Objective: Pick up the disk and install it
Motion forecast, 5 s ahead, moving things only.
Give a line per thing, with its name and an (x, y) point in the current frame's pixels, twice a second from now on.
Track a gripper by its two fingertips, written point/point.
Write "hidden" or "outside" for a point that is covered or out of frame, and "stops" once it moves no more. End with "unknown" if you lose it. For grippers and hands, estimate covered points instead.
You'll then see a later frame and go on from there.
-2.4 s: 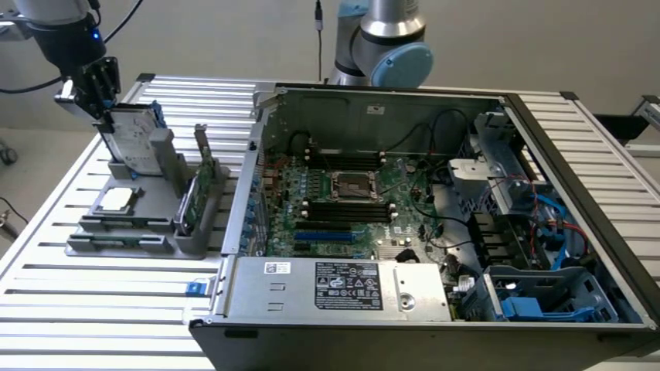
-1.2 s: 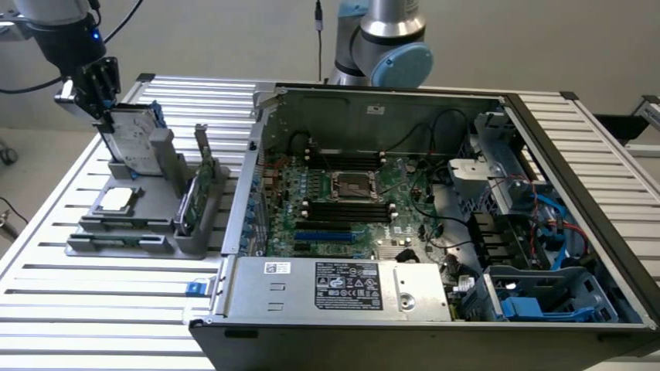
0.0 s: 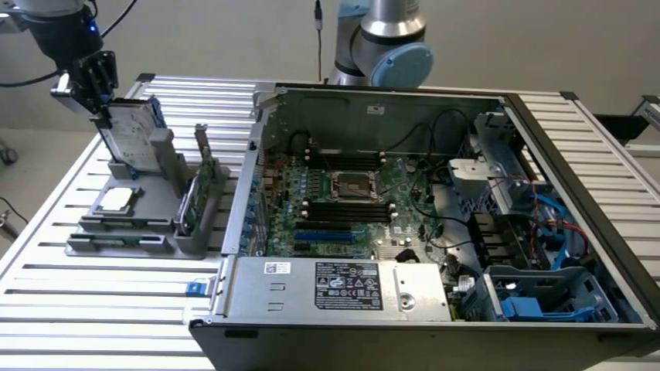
hard disk in blue caddy: (134, 136) (130, 128) (126, 118) (121, 106) (115, 94) (110, 80) (107, 68) (108, 58) (110, 47) (121, 42) (133, 38)
black robot gripper: (103, 127)/(108, 120) (99, 119)/(104, 111) (94, 108)/(99, 101) (87, 96)/(92, 88) (80, 82)/(86, 75) (73, 68)/(78, 60) (69, 54)/(74, 47) (70, 42)/(75, 35) (71, 30)/(76, 24) (82, 23)/(87, 16) (94, 18)/(99, 12)

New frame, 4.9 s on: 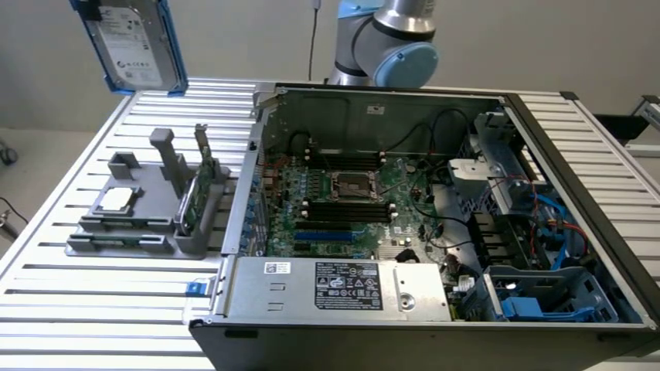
hard disk in blue caddy: (131, 38) (143, 36) (153, 33) (161, 31) (170, 30) (177, 28) (184, 27) (191, 26) (198, 25) (205, 25) (214, 25)
black robot gripper: (92, 19)/(97, 12) (103, 16)/(107, 10) (113, 14)/(117, 7) (121, 12)/(125, 6) (129, 10)/(133, 4) (136, 8)/(140, 2) (143, 6)/(147, 1) (150, 4)/(154, 0) (157, 2)/(161, 0) (165, 1)/(169, 0) (174, 1)/(177, 0)

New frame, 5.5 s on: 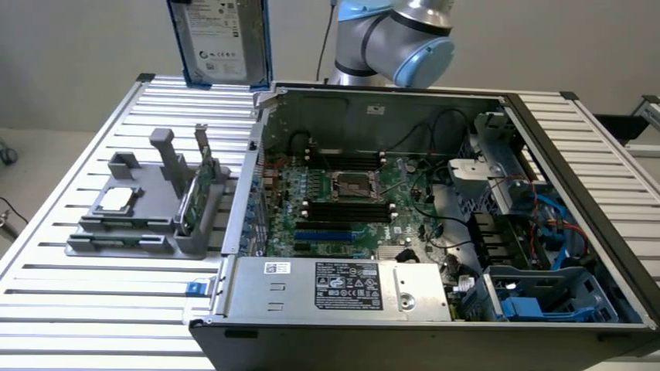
hard disk in blue caddy: (223, 26) (236, 29) (250, 32) (263, 35) (282, 39) (301, 42) (320, 45) (340, 49) (357, 54) (373, 59) (389, 64)
black robot gripper: (183, 2)/(186, 0) (197, 5)/(199, 2) (211, 8)/(213, 3) (225, 11)/(227, 5) (245, 15)/(248, 9) (265, 19)/(267, 13) (285, 23)/(286, 16) (305, 27)/(306, 21) (322, 31)/(322, 24) (338, 36)/(337, 29) (353, 41)/(352, 34)

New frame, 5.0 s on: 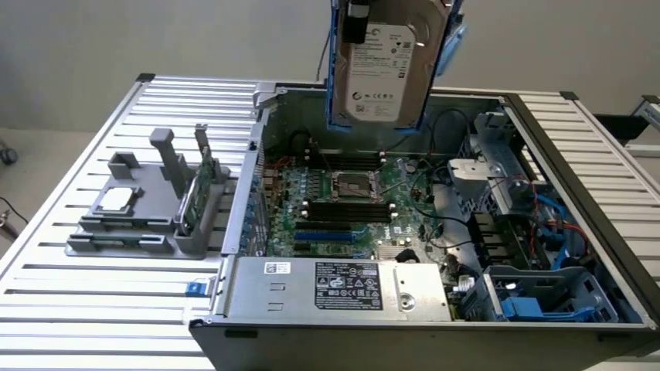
hard disk in blue caddy: (389, 64) (406, 69) (423, 74) (441, 79) (458, 84) (474, 89) (487, 94) (502, 99) (517, 105) (532, 111) (547, 116)
black robot gripper: (353, 41)/(352, 34) (371, 46)/(370, 39) (389, 52)/(387, 45) (408, 58)/(406, 51) (425, 65)/(423, 57) (442, 70)/(439, 63) (457, 75)/(453, 68) (472, 81)/(468, 74) (488, 87)/(483, 80) (504, 93)/(499, 86) (521, 100)/(515, 92)

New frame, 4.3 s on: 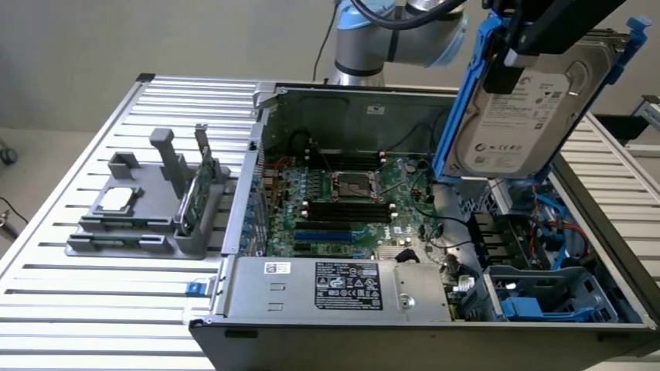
hard disk in blue caddy: (526, 108) (541, 114) (555, 120) (569, 128) (583, 136) (593, 145) (600, 158) (607, 172) (609, 187) (607, 199) (602, 208)
black robot gripper: (497, 91)/(492, 83) (514, 97)/(509, 89) (532, 104)/(525, 96) (549, 111)/(542, 103) (564, 119)/(557, 111) (575, 129)/(567, 120) (586, 142)/(578, 133) (596, 156)/(587, 146) (598, 173)/(590, 163) (596, 185)/(588, 175) (591, 195)/(583, 185)

